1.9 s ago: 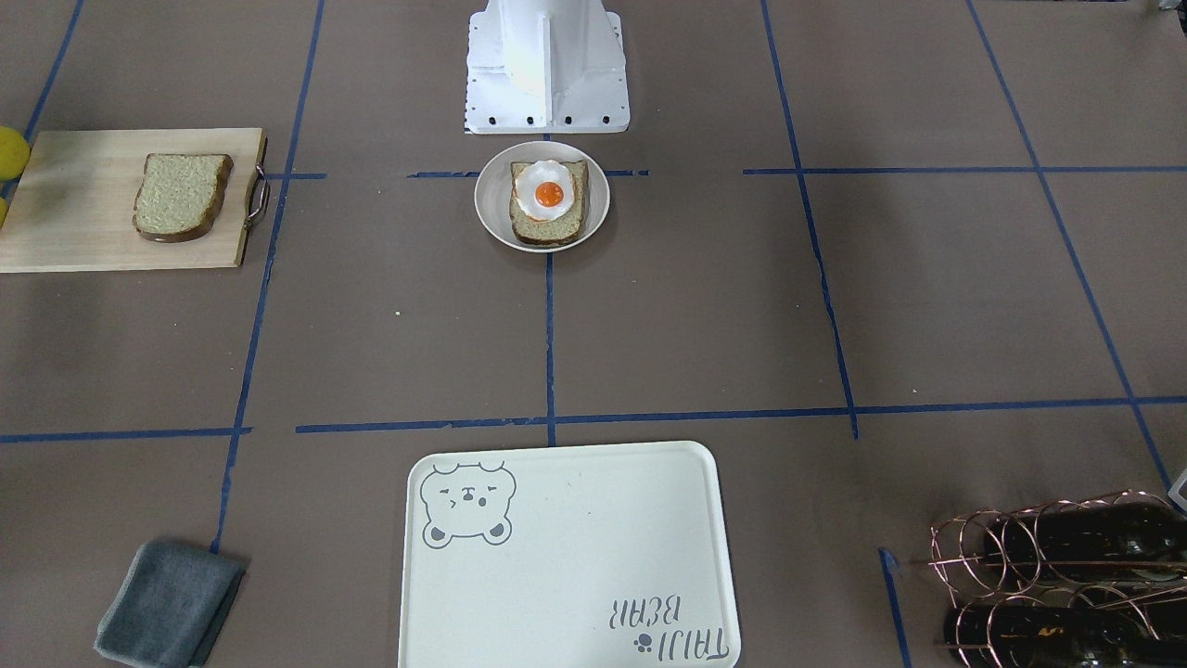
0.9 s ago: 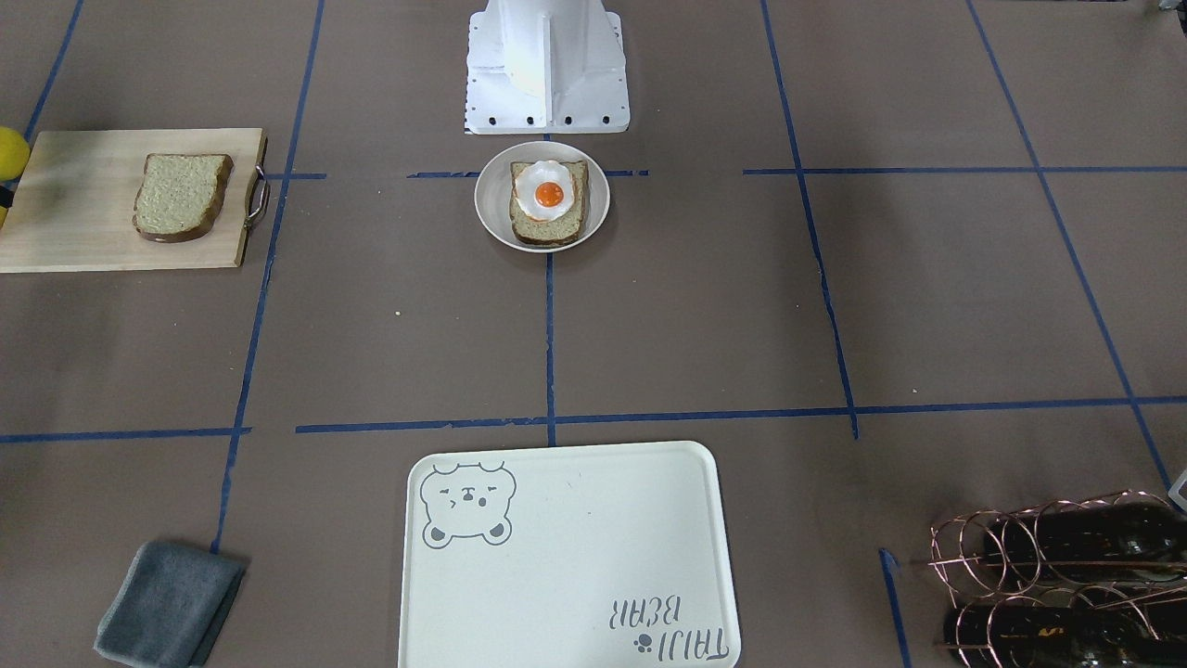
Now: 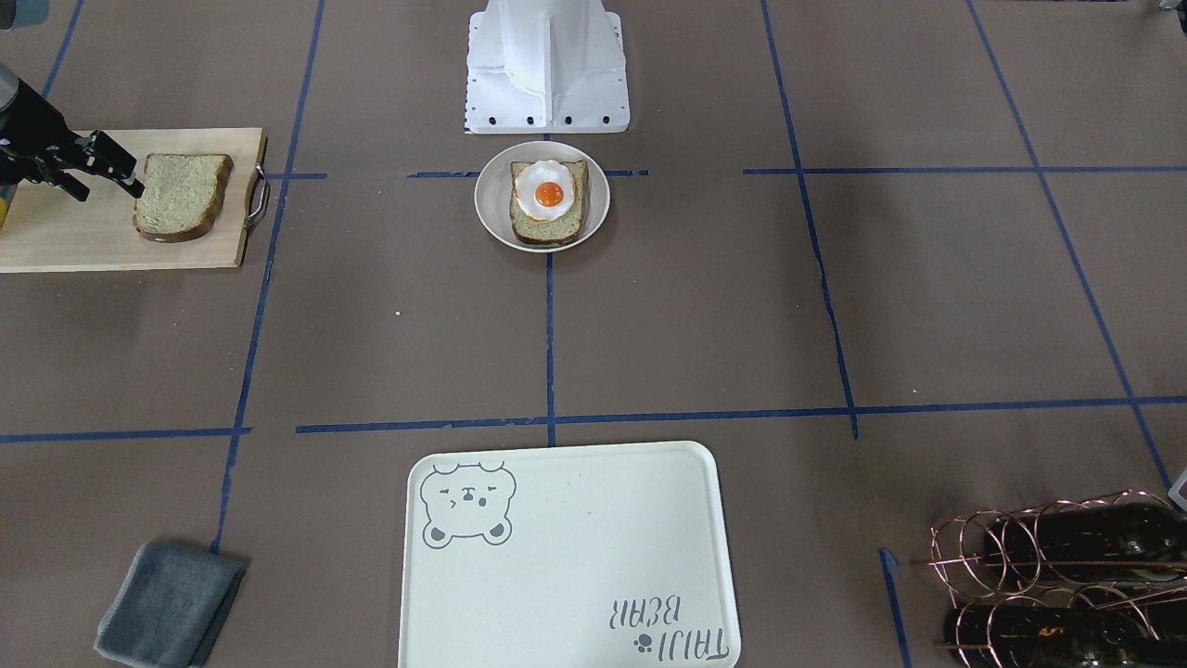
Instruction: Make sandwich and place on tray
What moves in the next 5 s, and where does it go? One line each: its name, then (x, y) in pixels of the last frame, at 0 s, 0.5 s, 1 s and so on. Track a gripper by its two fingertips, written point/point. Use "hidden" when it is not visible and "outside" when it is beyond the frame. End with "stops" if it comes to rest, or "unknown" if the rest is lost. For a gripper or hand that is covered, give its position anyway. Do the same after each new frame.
plain bread slice: (182, 195) (182, 195) (182, 195) (183, 195) (190, 192) (198, 189) (218, 181) (249, 168) (331, 165) (428, 165) (526, 165)
robot's right gripper: (140, 196)/(89, 199) (161, 192)/(110, 197) (163, 192)/(117, 197) (164, 193)/(125, 197) (156, 195)/(148, 196) (165, 188)/(158, 189) (169, 182)/(166, 182) (200, 166)/(198, 167) (341, 168)/(339, 169) (471, 166)/(469, 168) (507, 162)/(505, 163)

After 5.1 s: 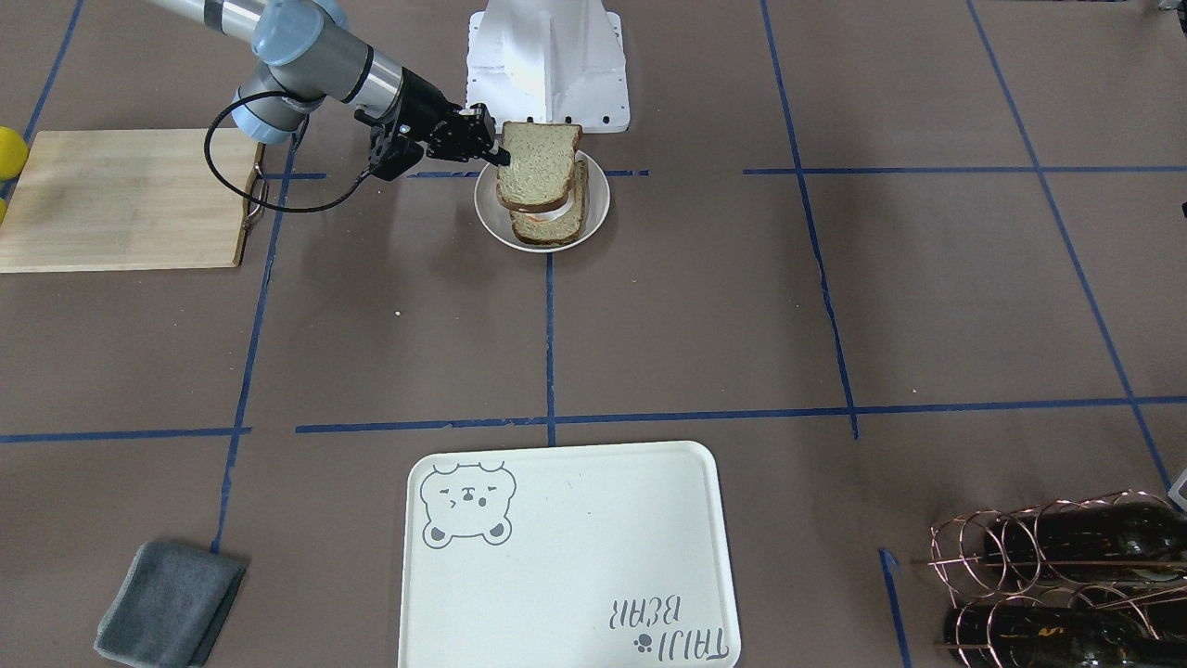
robot's left gripper: outside/(1183, 220) outside/(1183, 220) outside/(1183, 220) outside/(1181, 220) (1185, 247)/(1132, 218) (1009, 249)/(961, 222) (802, 234)/(760, 216) (680, 195)/(640, 187) (636, 191)/(607, 188) (622, 197)/(596, 195) (611, 201)/(592, 199)
robot's right gripper: (508, 163)/(506, 164) (507, 179)/(505, 181) (515, 182)/(513, 183) (519, 181)/(508, 187) (508, 168)/(470, 188) (395, 203)/(356, 219) (282, 230)/(244, 242) (253, 237)/(215, 249) (252, 251)/(214, 262) (251, 258)/(213, 268) (255, 260)/(216, 270)

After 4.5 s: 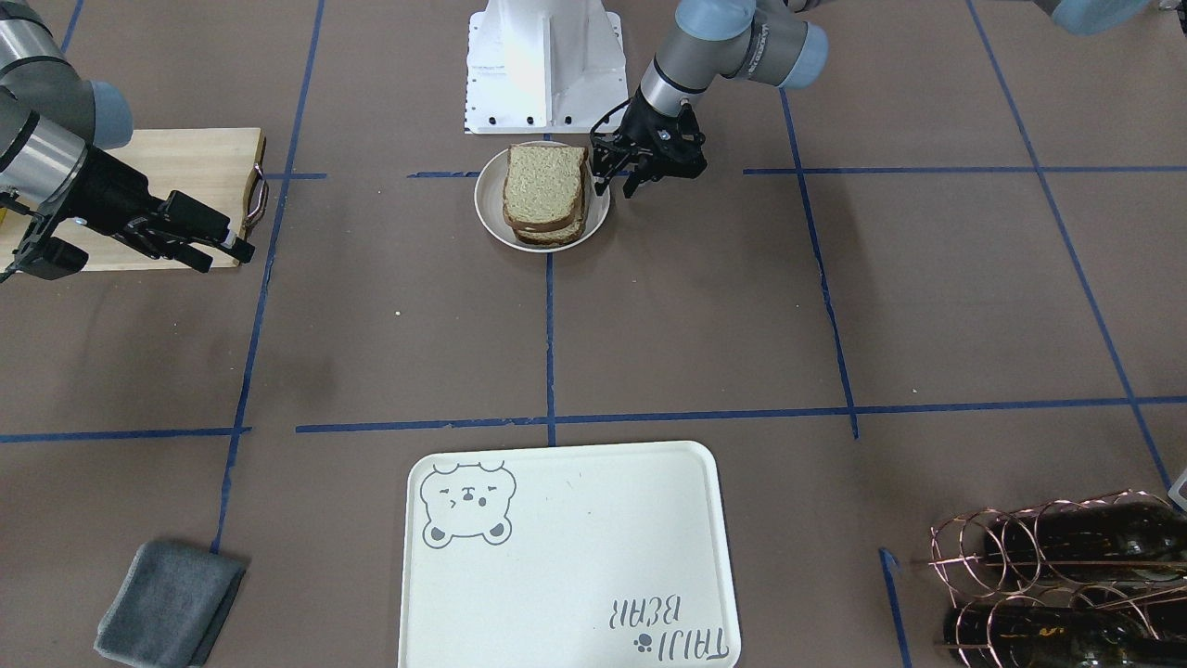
plain bread slice: (543, 187) (543, 187) (543, 187) (532, 191) (516, 197) (500, 203) (523, 328) (553, 477) (554, 504) (554, 531) (553, 542)
round white plate: (542, 197) (542, 197) (542, 197) (531, 201) (515, 207) (499, 214) (521, 337) (553, 482) (554, 509) (554, 537) (552, 547)
bread slice with fried egg: (547, 200) (547, 200) (547, 200) (537, 204) (521, 210) (506, 216) (528, 336) (558, 478) (558, 505) (558, 531) (556, 542)
robot's left gripper: (622, 197)/(596, 194) (611, 201)/(592, 199) (610, 205)/(596, 204) (596, 200)/(593, 200) (572, 187)/(569, 186) (559, 206)/(556, 206) (569, 323)/(567, 324) (595, 427)/(593, 429) (587, 461)/(585, 463) (590, 476)/(588, 478) (589, 478)/(581, 488)
robot's right gripper: (251, 258)/(213, 268) (255, 260)/(216, 270) (261, 265)/(222, 274) (263, 265)/(224, 274) (263, 264)/(223, 274) (244, 256)/(205, 266) (223, 249)/(186, 259) (209, 245)/(172, 255) (201, 240)/(165, 250) stops

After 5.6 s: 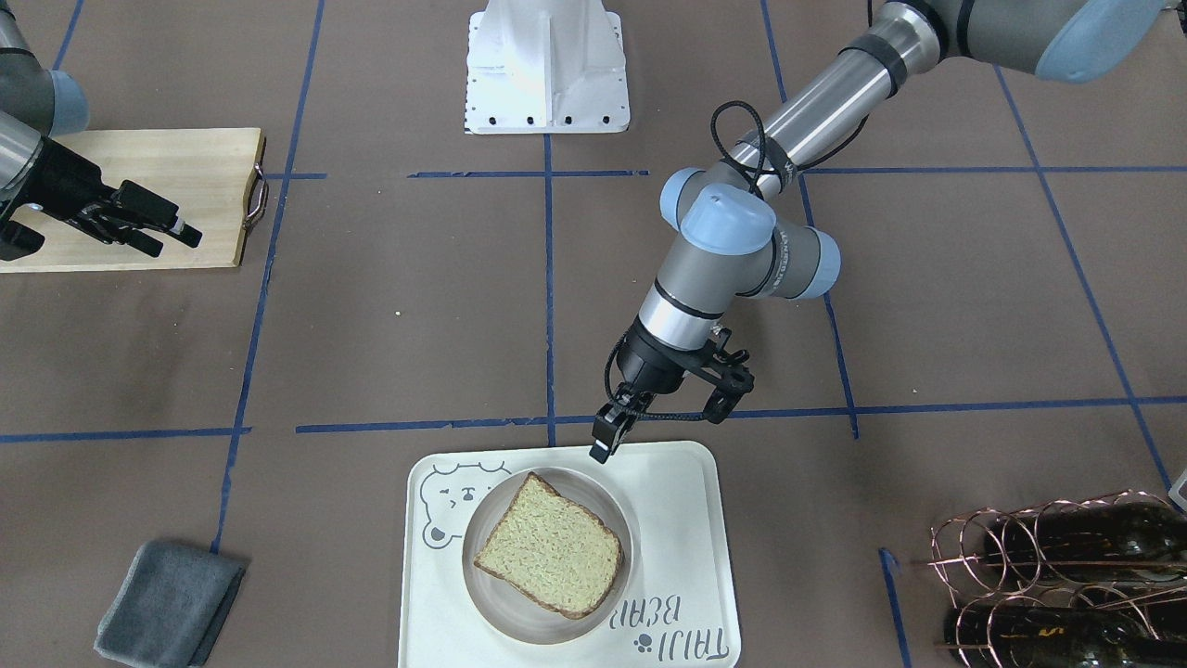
robot's left gripper: (603, 452)/(594, 460) (674, 362)/(661, 365) (843, 314)/(826, 311) (1038, 280)/(1019, 272) outside/(1164, 240) outside outside/(1181, 219) outside/(1177, 192) outside/(1177, 174) outside/(1185, 182) outside
robot's right gripper: (199, 243)/(163, 253) (192, 247)/(155, 255) (113, 278)/(61, 288) outside outside outside outside outside outside outside outside

